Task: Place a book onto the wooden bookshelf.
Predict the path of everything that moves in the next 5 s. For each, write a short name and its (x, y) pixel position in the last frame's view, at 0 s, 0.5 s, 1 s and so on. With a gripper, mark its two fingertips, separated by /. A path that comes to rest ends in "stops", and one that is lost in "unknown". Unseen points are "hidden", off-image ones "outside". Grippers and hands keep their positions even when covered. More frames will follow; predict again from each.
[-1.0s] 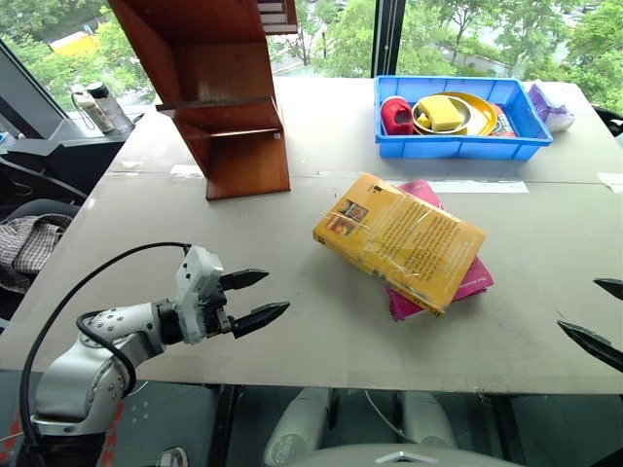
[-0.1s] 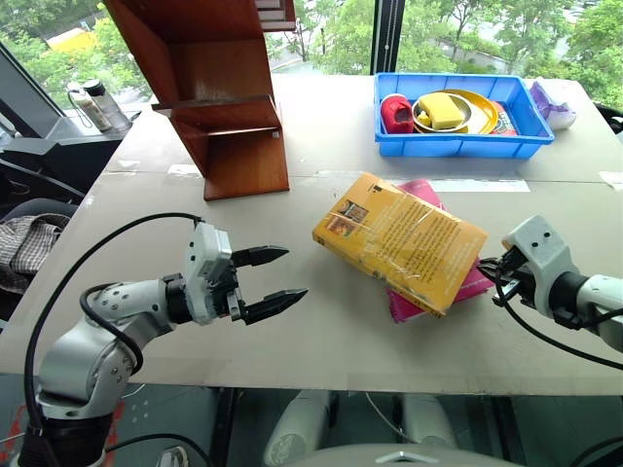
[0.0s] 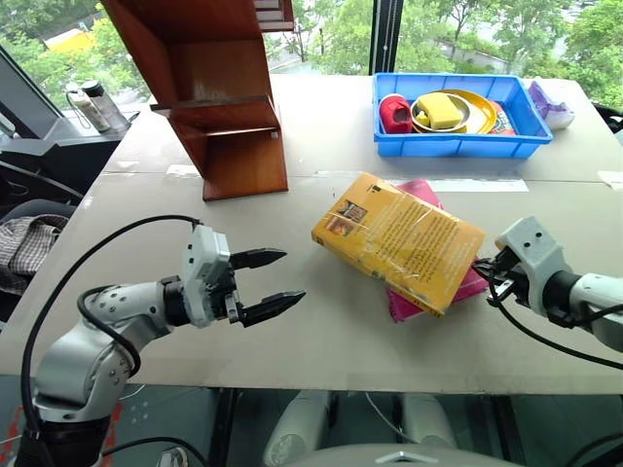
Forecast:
yellow paperback book: (399, 243) (373, 238) (365, 236) (384, 238) (390, 235) (354, 129) (248, 4) (233, 33) (211, 63) (199, 83) (202, 88)
left gripper: (287, 253)/(307, 293) (288, 259)/(309, 297) (328, 275)/(325, 285) (343, 232)/(342, 266) (368, 223)/(361, 252) (349, 144)/(343, 160) outside (255, 21)/(249, 42) (240, 46)/(237, 76) (226, 56)/(226, 95) (199, 30)/(234, 89)
right gripper: (454, 255)/(450, 265) (422, 246)/(419, 255) (505, 255)/(482, 309) (509, 272)/(491, 335) (508, 272)/(483, 337) (526, 206)/(494, 258) (556, 139)/(517, 191) (545, 130)/(508, 182) (541, 122)/(504, 175) (538, 111)/(502, 164) (543, 97)/(510, 151)

